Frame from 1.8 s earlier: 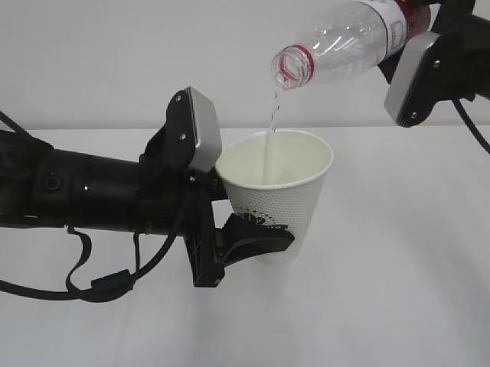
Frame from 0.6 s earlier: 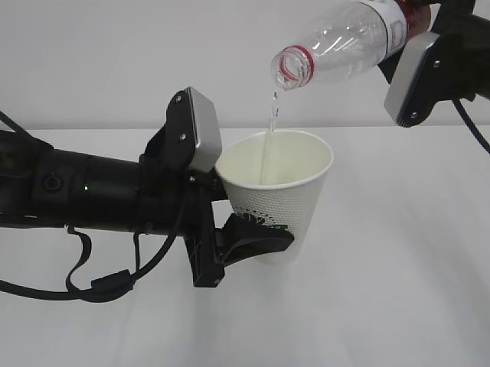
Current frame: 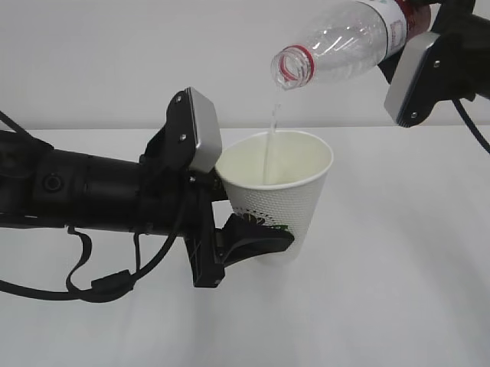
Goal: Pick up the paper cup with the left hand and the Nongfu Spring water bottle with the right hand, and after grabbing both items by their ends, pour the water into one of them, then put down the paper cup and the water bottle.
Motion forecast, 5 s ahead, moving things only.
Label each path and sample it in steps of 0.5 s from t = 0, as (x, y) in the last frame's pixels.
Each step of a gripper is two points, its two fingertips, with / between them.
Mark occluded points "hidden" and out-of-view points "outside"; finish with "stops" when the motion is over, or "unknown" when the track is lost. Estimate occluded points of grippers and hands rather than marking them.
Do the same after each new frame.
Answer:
robot's left gripper: (271, 196)/(284, 235) (271, 197)/(284, 236) (271, 197)/(284, 236) (271, 197)/(284, 236) (271, 197)/(284, 236) (271, 197)/(284, 236) (271, 198)/(284, 236) (272, 204)/(283, 244) (272, 203)/(282, 245) (268, 194)/(280, 233) (267, 192)/(279, 232)

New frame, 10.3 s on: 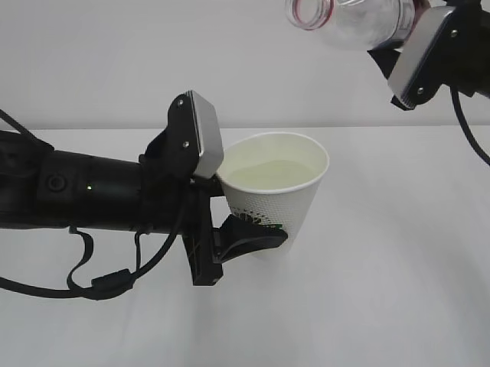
clear plastic water bottle: (363, 15) (374, 1) (382, 0) (390, 0) (397, 0) (419, 0) (446, 0) (473, 16) (485, 34) (480, 43) (467, 62)
robot's right gripper: (362, 37)/outside (360, 36)/outside (357, 34)/outside (356, 30)/outside (356, 29)/outside (376, 28)/(414, 3) (402, 51)/(443, 33) (430, 66)/(472, 58) (439, 82)/(483, 75) (439, 84)/(482, 77) (423, 108)/(464, 101)

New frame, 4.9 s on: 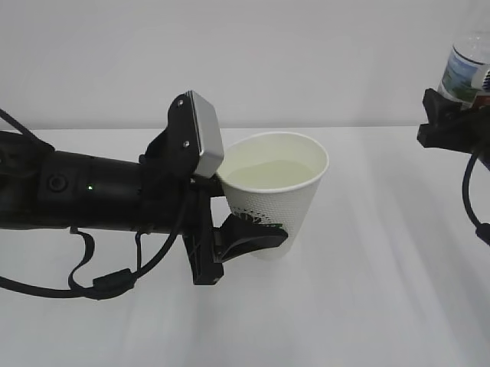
white paper cup: (273, 192) (272, 190) (272, 189) (266, 171) (259, 154) (233, 132) (192, 112) (152, 99) (117, 91) (80, 84) (47, 79)
clear plastic water bottle: (470, 58) (457, 74) (450, 89) (446, 89) stops
robot's left gripper: (266, 192)/(279, 231) (266, 192)/(279, 230) (266, 190)/(279, 228) (262, 171)/(280, 203) (255, 157)/(276, 186) (234, 136)/(256, 161) (192, 118)/(216, 138) (152, 106)/(177, 122) (119, 99)/(145, 113) (76, 92)/(104, 102) (40, 87)/(69, 94)
robot's right gripper: (428, 101)/(470, 94) (412, 116)/(451, 109) (405, 135)/(442, 128) (400, 134)/(437, 127) stops

